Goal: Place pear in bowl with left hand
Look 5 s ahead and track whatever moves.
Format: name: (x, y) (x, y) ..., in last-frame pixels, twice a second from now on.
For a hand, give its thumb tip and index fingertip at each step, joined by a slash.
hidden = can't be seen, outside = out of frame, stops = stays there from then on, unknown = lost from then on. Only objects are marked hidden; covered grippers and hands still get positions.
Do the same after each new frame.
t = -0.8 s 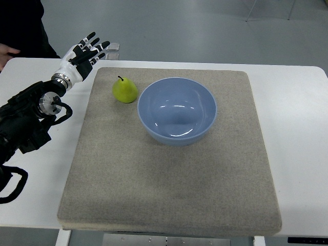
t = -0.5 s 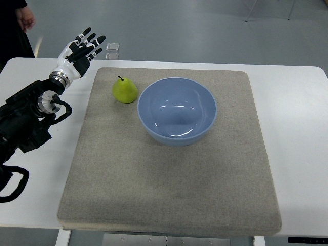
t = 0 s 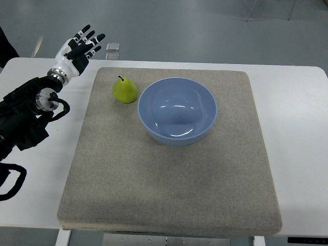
green pear: (125, 91) (125, 91) (125, 91) (125, 91) (125, 91) (125, 91) (125, 91) (125, 91) (125, 92) (129, 90) (142, 71)
black and white robot hand: (104, 35)/(89, 26) (102, 34)/(89, 8) (108, 59)/(113, 29) (113, 80)/(131, 47) (115, 88)/(138, 57) (126, 98)/(149, 70) (122, 101)/(144, 73) (119, 105)/(139, 77) (124, 107)/(140, 86) (132, 104)/(143, 86) (144, 86)/(156, 68)

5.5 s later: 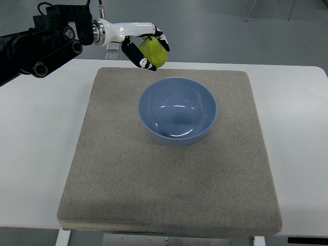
green pear: (153, 53) (179, 79) (179, 91) (178, 103) (177, 115) stops
black and white robot hand: (155, 70)/(169, 50) (178, 97)/(197, 79) (176, 105)/(198, 83) (174, 113)/(200, 86) (172, 119)/(202, 89) (161, 86)/(186, 50) (140, 50)/(146, 7) (130, 42)/(116, 7) (124, 39)/(103, 16) (120, 39)/(102, 19) (118, 38)/(101, 20)

